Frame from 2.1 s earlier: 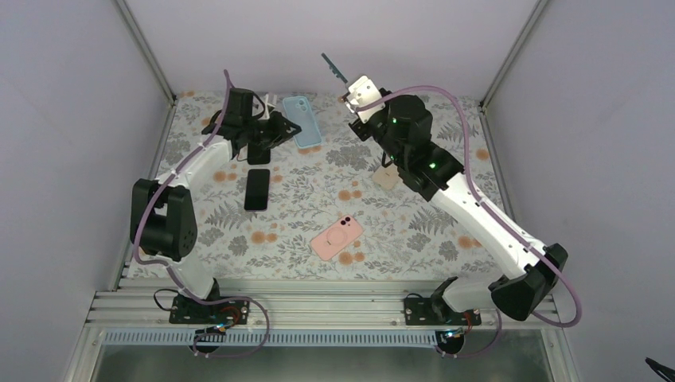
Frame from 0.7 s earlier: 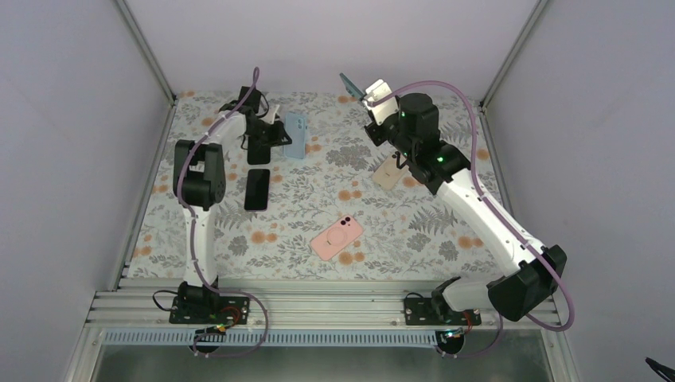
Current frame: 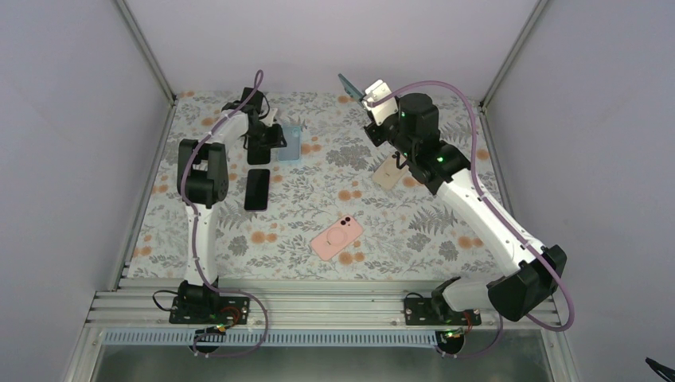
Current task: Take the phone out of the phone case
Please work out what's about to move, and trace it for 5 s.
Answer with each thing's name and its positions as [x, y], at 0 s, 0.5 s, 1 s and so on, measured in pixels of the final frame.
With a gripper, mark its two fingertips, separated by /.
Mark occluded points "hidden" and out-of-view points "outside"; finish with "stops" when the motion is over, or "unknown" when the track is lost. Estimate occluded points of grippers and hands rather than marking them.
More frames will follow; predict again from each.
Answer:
black phone with teal edges: [352, 89] [351, 90] [355, 75] [370, 43] [374, 36] [355, 58] [347, 69] [343, 72] [340, 76] [337, 78] [319, 82]
robot's left gripper: [277, 146]/[286, 146] [274, 139]/[288, 139] [265, 82]/[285, 83] [267, 31]/[289, 37] [274, 19]/[288, 26] [298, 56]/[306, 56] [315, 65]/[318, 63] [328, 75]/[328, 72] [332, 75]/[332, 73] [330, 77]/[330, 76] [310, 75]/[311, 74]
robot's right gripper: [367, 103]/[369, 102] [366, 103]/[367, 102] [369, 97]/[370, 95] [383, 57]/[384, 56] [379, 59]/[381, 58] [358, 87]/[358, 86] [351, 98]/[351, 97] [345, 102]/[345, 101] [344, 102]/[344, 102] [343, 107]/[344, 100] [348, 115]/[358, 91]

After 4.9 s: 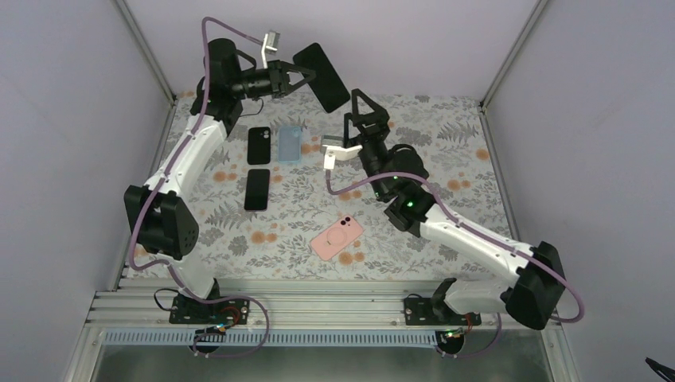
black phone with teal edges: [322, 77] [305, 115] [300, 141] [295, 168] [291, 190] stops
robot's left gripper: [314, 75]/[314, 74] [298, 112]/[299, 112] [290, 171]/[291, 171] [288, 186]/[289, 186] [287, 184]/[289, 184] [282, 184]/[285, 183] [276, 184]/[282, 184] [272, 177]/[282, 177] [263, 144]/[285, 149] [239, 102]/[270, 113] [221, 92]/[256, 102]
robot's right gripper: [346, 114]/[355, 92] [363, 122]/[378, 92] [370, 120]/[390, 89] [372, 120]/[392, 88] [371, 119]/[392, 87] [369, 120]/[390, 87] [369, 119]/[390, 86] [369, 121]/[389, 87] [370, 124]/[394, 91] [379, 131]/[412, 105] [378, 143]/[410, 134]

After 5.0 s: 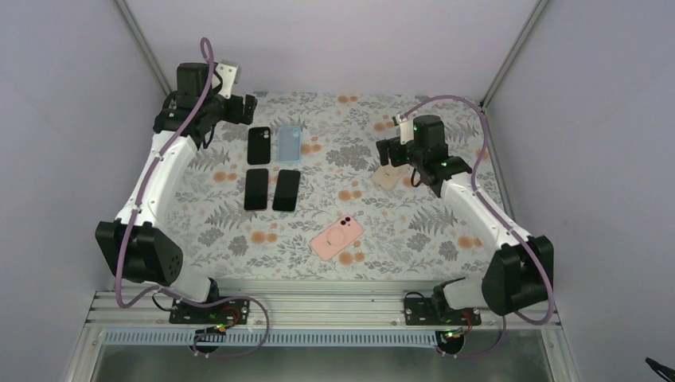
phone in beige case: [392, 171] [392, 171] [392, 171] [390, 171] [370, 170] [362, 175] [363, 173] stops
robot's left gripper: [221, 92]/[256, 102] [220, 98]/[255, 106] [222, 101]/[257, 109] [223, 101]/[258, 109] [224, 102]/[258, 109] [226, 102]/[260, 109] [226, 102]/[260, 109] [222, 100]/[257, 107] [233, 102]/[265, 111] [238, 104]/[269, 114] [238, 105]/[269, 115]
robot's right gripper: [378, 144]/[410, 135] [392, 155]/[420, 159] [383, 163]/[409, 169] [379, 161]/[405, 167] [350, 170]/[375, 163] [348, 182]/[369, 167] [353, 180]/[372, 167] [357, 178]/[374, 168] [362, 176]/[377, 166] [357, 176]/[382, 163] [357, 181]/[379, 169]

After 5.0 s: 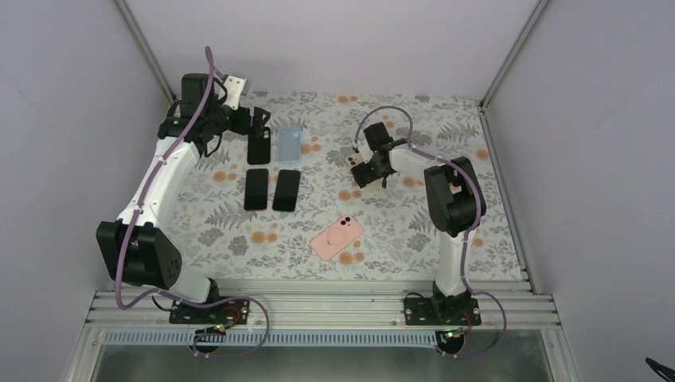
phone in beige case: [365, 171] [366, 171] [361, 168] [352, 164] [343, 165] [338, 163] [330, 161] [322, 158] [314, 157] [309, 156] [314, 136]
robot's left gripper: [238, 105]/[269, 115] [239, 105]/[269, 115] [255, 128]/[280, 134] [289, 153]/[303, 149] [316, 167]/[324, 160] [327, 165]/[328, 164] [320, 150]/[320, 149] [314, 159]/[314, 157] [308, 158]/[308, 155] [306, 157]/[306, 155] [302, 157]/[304, 152]
robot's right gripper: [357, 181]/[379, 169] [358, 180]/[376, 170] [356, 176]/[374, 165] [346, 177]/[363, 163] [334, 180]/[350, 165] [328, 182]/[345, 163] [335, 168]/[355, 138] [333, 185]/[347, 149] [323, 181]/[336, 149] [315, 183]/[326, 156] [317, 162]/[318, 160]

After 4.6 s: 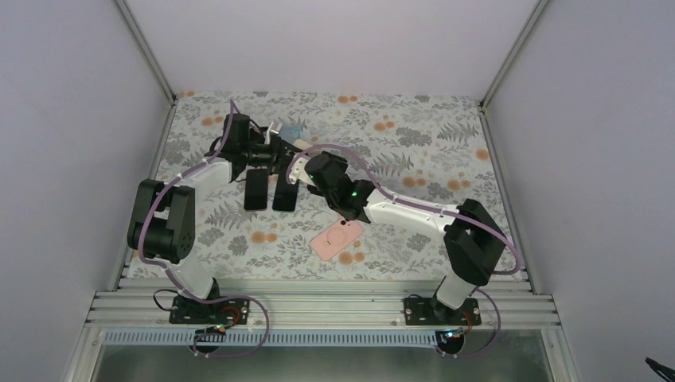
phone in beige case: [308, 156] [317, 129] [325, 102] [337, 76] [349, 76] [349, 84] [351, 89] [352, 98] [354, 114] [358, 121] [361, 116]
robot's left gripper: [305, 157]/[306, 155] [298, 160]/[305, 143] [272, 124]/[284, 113] [271, 83]/[282, 91] [321, 90]/[320, 109] [345, 102]/[346, 110] [354, 108]/[354, 110] [349, 119]/[349, 121] [349, 135]/[348, 137] [351, 141]/[351, 143] [344, 127]/[344, 134]
robot's right gripper: [316, 172]/[325, 153] [324, 160]/[325, 157] [334, 132]/[335, 130] [345, 84]/[347, 82] [354, 89]/[355, 88] [357, 90]/[357, 90] [360, 93]/[360, 93] [363, 99]/[365, 96] [358, 117]/[359, 115] [355, 123]/[355, 122] [360, 116]/[360, 116]

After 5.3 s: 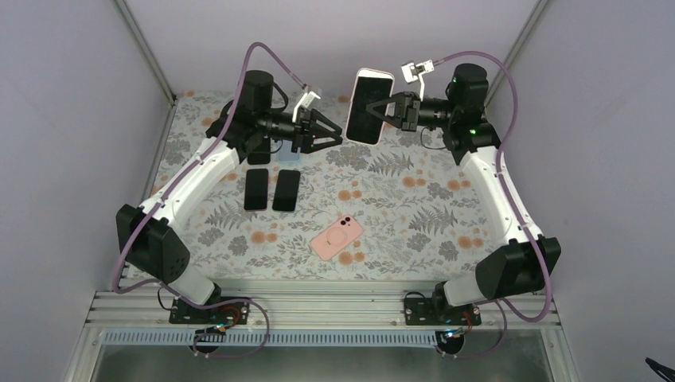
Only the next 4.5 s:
phone in beige case: [369, 107] [370, 108] [372, 108] [373, 107] [371, 109] [367, 116] [364, 119] [364, 120] stops
robot's left gripper: [341, 132]/[341, 140] [344, 131]/[345, 138] [345, 130]/[346, 134] [346, 129]/[347, 132] [347, 129]/[348, 132] [348, 132]/[348, 135] [348, 133]/[347, 135] [349, 133]/[348, 135] [342, 127]/[341, 128] [339, 123]/[339, 123]
robot's right gripper: [368, 107]/[368, 107] [368, 108]/[368, 107] [369, 109]/[369, 108] [370, 108]/[370, 107] [368, 109]/[368, 109] [363, 120]/[362, 118] [359, 124]/[359, 122] [359, 123]/[359, 122] [358, 130]/[358, 128] [362, 129]/[361, 128]

